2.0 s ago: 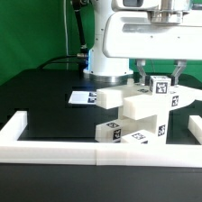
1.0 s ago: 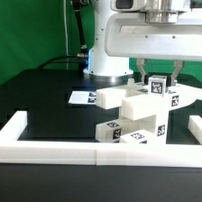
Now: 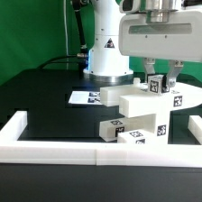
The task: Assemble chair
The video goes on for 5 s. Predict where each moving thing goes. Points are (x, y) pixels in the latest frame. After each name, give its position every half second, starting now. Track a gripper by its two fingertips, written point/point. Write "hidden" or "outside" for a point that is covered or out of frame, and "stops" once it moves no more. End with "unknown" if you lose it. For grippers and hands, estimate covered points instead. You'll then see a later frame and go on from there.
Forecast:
gripper: (154, 84)/(166, 86) (152, 83)/(170, 86) (146, 82)/(179, 87) (152, 70)/(189, 71) (155, 52)/(188, 51) (155, 53)/(188, 52) (154, 49)/(188, 45) (153, 50)/(186, 47) (147, 55)/(179, 54) (142, 63)/(172, 61) (142, 70)/(171, 69)

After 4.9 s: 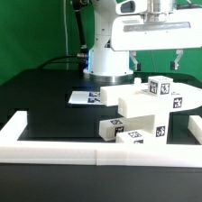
gripper: (142, 70)/(171, 69) (142, 72)/(171, 71) (142, 74)/(170, 74) (146, 81)/(173, 80) (146, 83)/(173, 81) (147, 89)/(172, 86) (146, 90)/(171, 87) (146, 92)/(170, 89) (149, 94)/(171, 90) (150, 95)/(171, 91) (156, 96)/(177, 92)

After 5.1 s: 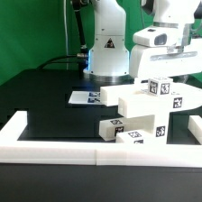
gripper: (156, 96)/(176, 92) (155, 97)/(175, 93) (151, 99)/(172, 95) (147, 101)/(168, 98) (147, 102)/(168, 99) (146, 104)/(167, 101) (145, 106)/(166, 102) (144, 106)/(165, 103) (143, 107)/(164, 104) (149, 106)/(159, 105) (149, 106)/(159, 105)

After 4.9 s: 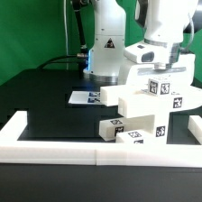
white cube nut with markers: hidden hidden hidden (143, 67) (140, 64) (138, 62) (138, 66) (136, 69) (135, 70) (135, 71) (136, 72)
gripper: (149, 106)/(159, 105) (145, 104)/(154, 102) (139, 84)/(149, 83) (138, 70)/(148, 68) (132, 68)/(143, 66) (131, 63)/(142, 61) (132, 68)/(143, 66) (132, 69)/(143, 68) (127, 70)/(138, 68) (130, 72)/(141, 70) (132, 72)/(143, 71)

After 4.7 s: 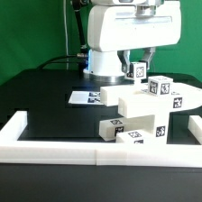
white cube nut with markers: (160, 86) (158, 86) (156, 86) stops
white cube nut with markers: (136, 71) (136, 73) (135, 75) stops
white chair assembly: (149, 111) (147, 111) (146, 111) stops
gripper: (130, 72)/(141, 70) (133, 74)/(144, 72) (130, 76)/(141, 74) (128, 76)/(139, 74) (128, 76)/(139, 74) (127, 76)/(141, 75) (127, 75)/(142, 76) (128, 75)/(142, 76) (122, 74)/(149, 76) (120, 74)/(152, 74) (122, 76)/(150, 73)

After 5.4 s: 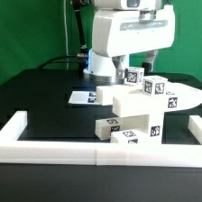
gripper: (124, 77)/(145, 72) (125, 78)/(142, 72) (129, 76)/(137, 73) (127, 75)/(139, 74) (127, 75)/(141, 75) (127, 74)/(142, 75) (129, 74)/(142, 76) (120, 74)/(148, 78) (118, 75)/(151, 77) (118, 76)/(150, 75) (120, 77)/(147, 74)

